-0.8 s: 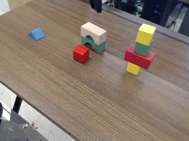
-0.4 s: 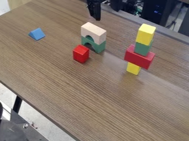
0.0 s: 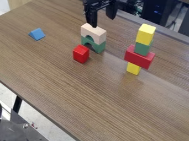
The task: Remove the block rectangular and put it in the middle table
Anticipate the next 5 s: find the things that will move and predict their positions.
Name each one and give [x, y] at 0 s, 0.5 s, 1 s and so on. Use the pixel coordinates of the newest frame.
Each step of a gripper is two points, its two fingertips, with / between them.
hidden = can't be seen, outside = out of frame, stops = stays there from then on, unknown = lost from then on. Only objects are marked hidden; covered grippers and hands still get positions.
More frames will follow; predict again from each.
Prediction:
natural wood arch block: [94, 33] [94, 33] [94, 33] [97, 29] [106, 14] [116, 1] [130, 0] [144, 2] [153, 4] [149, 5] hidden
black robot gripper: [92, 26]/[111, 18] [91, 30]/[108, 22] [90, 34]/[104, 26] [91, 33]/[104, 26] [100, 18]/[112, 11] [110, 5]/[122, 0] [123, 5]/[136, 0] [138, 7]/[148, 0] [146, 10]/[156, 0] [143, 10]/[153, 1] outside

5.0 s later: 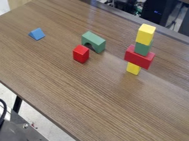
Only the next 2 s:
natural wood arch block: hidden hidden [113, 11] [110, 23] [109, 31]
black robot gripper: outside outside [107, 16]/[120, 9] [104, 26]/[116, 19] [104, 35]/[114, 27]

